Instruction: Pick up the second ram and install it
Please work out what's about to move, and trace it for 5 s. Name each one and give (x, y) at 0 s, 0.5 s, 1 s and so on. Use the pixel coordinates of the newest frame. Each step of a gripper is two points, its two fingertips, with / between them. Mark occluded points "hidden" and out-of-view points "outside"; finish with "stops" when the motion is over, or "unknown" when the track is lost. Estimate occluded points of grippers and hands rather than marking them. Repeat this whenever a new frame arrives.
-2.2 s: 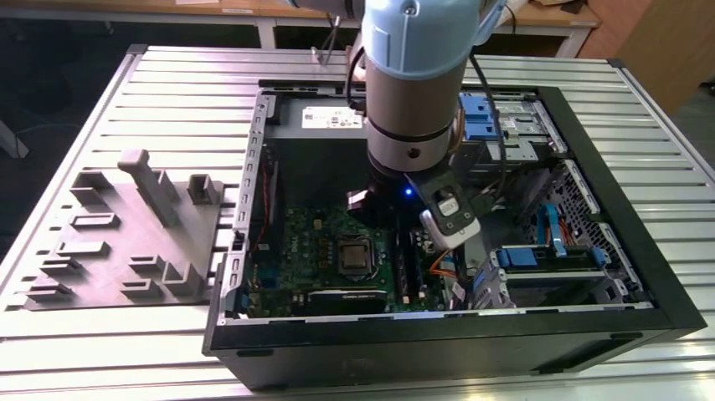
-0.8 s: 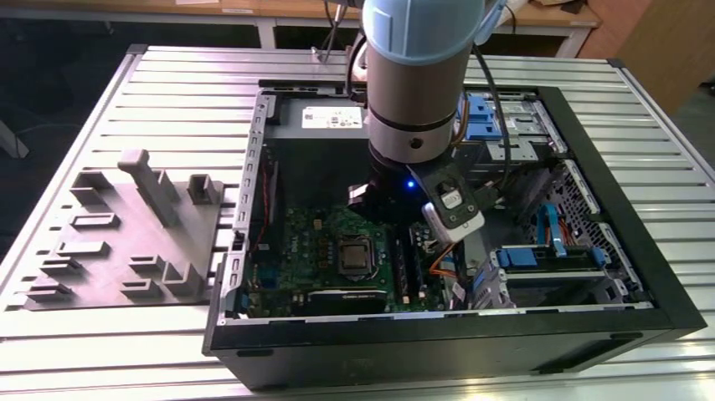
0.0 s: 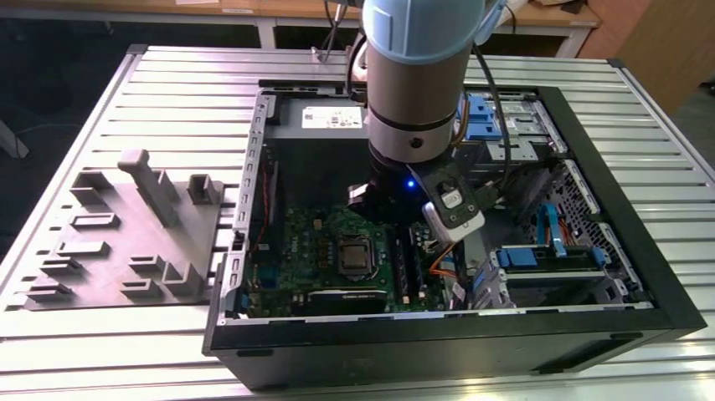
gripper: (403, 239)/(402, 239) (404, 239)/(404, 239) (404, 238)/(404, 239) (404, 238)/(404, 238) (403, 234)/(403, 234) (402, 228)/(402, 228) (401, 219)/(401, 219) (400, 215)/(400, 215) stops

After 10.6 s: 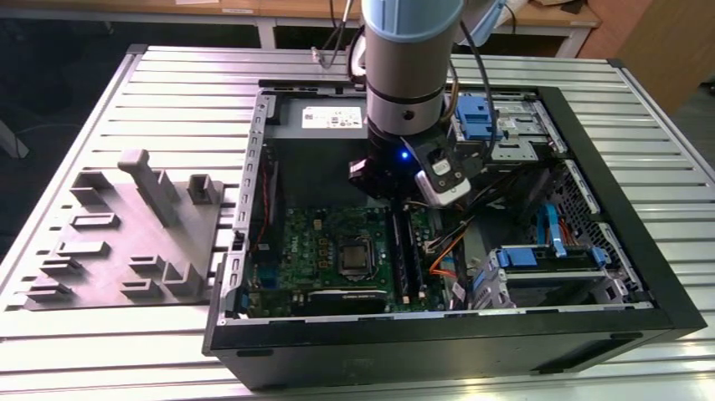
gripper: (399, 214)/(399, 214) (399, 212)/(399, 212) (399, 211)/(399, 211) (399, 211)/(399, 211) (399, 211)/(399, 211) (400, 215)/(400, 215) (401, 221)/(401, 221) (402, 228)/(402, 228) (403, 236)/(403, 236) (404, 243)/(404, 243) (405, 251)/(405, 251)

